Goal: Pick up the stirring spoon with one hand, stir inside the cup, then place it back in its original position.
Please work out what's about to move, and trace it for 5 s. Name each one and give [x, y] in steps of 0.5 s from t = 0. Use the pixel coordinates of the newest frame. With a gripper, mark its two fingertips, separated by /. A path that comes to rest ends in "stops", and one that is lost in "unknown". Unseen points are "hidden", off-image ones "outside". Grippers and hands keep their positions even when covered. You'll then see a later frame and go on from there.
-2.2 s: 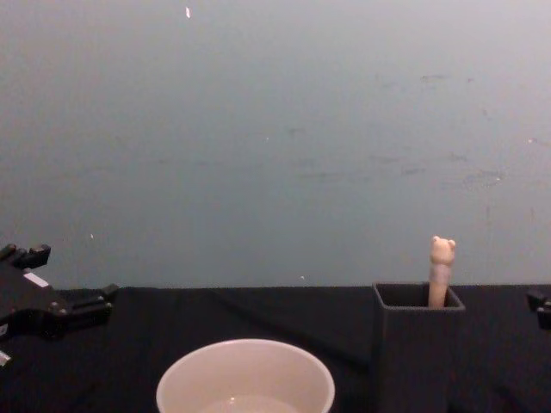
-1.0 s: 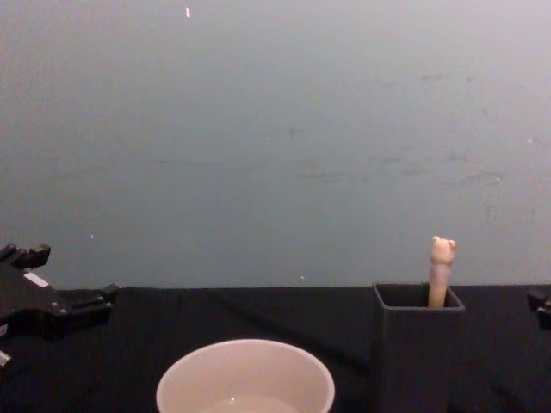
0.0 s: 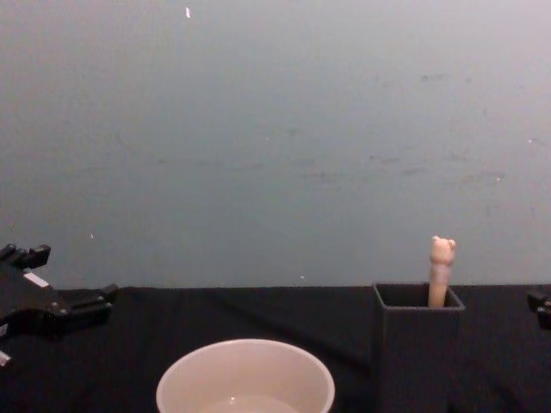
metal spoon with bear-shaped handle: [433, 325] [433, 325] [433, 325] [433, 325] [433, 325] [433, 325] [433, 325] [439, 325] [438, 309] [436, 264] [435, 200]
robot's right gripper: [538, 299]/outside [526, 279]/outside [491, 264]/[546, 245] [443, 262]/[497, 244] [411, 268]/[466, 250] [412, 268]/[465, 251] [423, 263]/[454, 253] [435, 260]/[448, 256] [435, 250]/[447, 246] [433, 198]/[445, 194] [444, 120]/[457, 117]

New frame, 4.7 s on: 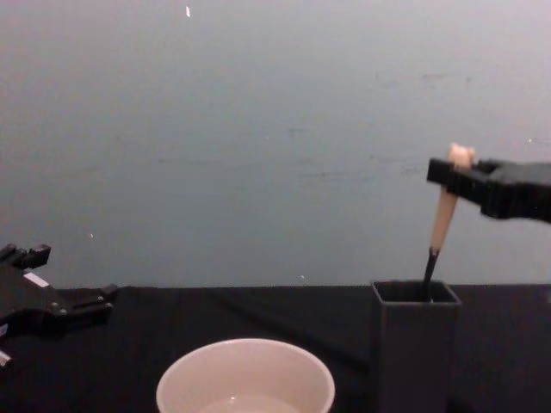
metal spoon with bear-shaped handle: [436, 242] [434, 172] [362, 177] [303, 254] [269, 306] [263, 323] [280, 327] [276, 344] [246, 341] [269, 324] [284, 338]
robot's right gripper: [439, 165]/[451, 162] [440, 95]/[453, 92] [363, 101]/[375, 97] [287, 175]/[299, 167] [254, 245]/[266, 233] [246, 258]/[258, 246] [271, 255]/[282, 243] [261, 281]/[273, 267] [228, 269]/[241, 256] [256, 255]/[268, 244] [277, 263]/[290, 252]

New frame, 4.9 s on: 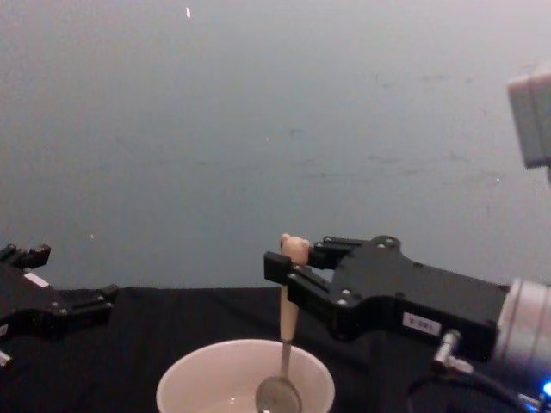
metal spoon with bear-shaped handle: [287, 331] [271, 363] [238, 339] [260, 341] [282, 343] [265, 360] [250, 344] [260, 325] [278, 330] [276, 351] [236, 356]
robot's right gripper: [274, 262]/[286, 251] [256, 290]/[268, 276] [224, 268]/[238, 256] [247, 261]/[261, 250] [273, 264]/[286, 253] [256, 293]/[269, 280] [225, 276]/[240, 264] [250, 256]/[264, 246] [270, 256]/[283, 245] [269, 288]/[282, 276] [221, 283]/[236, 271]

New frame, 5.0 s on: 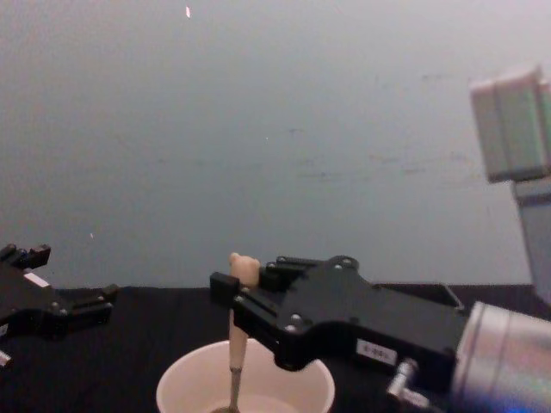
metal spoon with bear-shaped handle: [236, 356] [256, 324] [262, 323] [280, 245] [340, 173] [403, 160] [421, 184] [421, 220] [428, 266] [430, 293] [426, 305]
robot's right gripper: [221, 283]/[236, 271] [242, 256]/[256, 247] [250, 256]/[264, 247] [268, 177]/[282, 169] [336, 87]/[351, 81] [409, 83]/[424, 77] [426, 112]/[441, 106] [412, 146]/[427, 140] [425, 199]/[440, 195] [426, 223]/[441, 220] [419, 238]/[434, 234]

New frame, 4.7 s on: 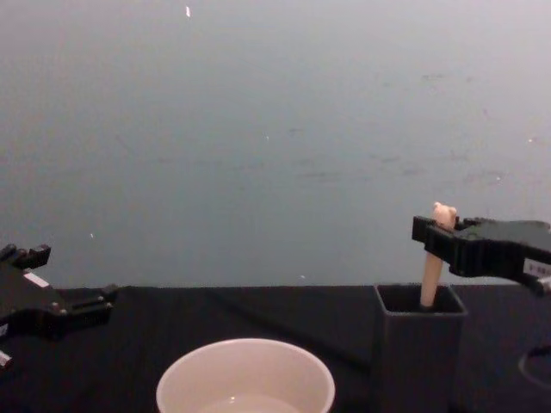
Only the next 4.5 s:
metal spoon with bear-shaped handle: [427, 299] [426, 309] [425, 318] [429, 325] stops
robot's right gripper: [423, 229]/[438, 226] [417, 240]/[433, 237] [417, 240]/[432, 237] [400, 242]/[445, 232] [389, 245]/[457, 230] [446, 129]/[516, 121] [487, 248]/outside [476, 322]/[542, 296] [477, 318]/[542, 292] [477, 317]/[543, 290]

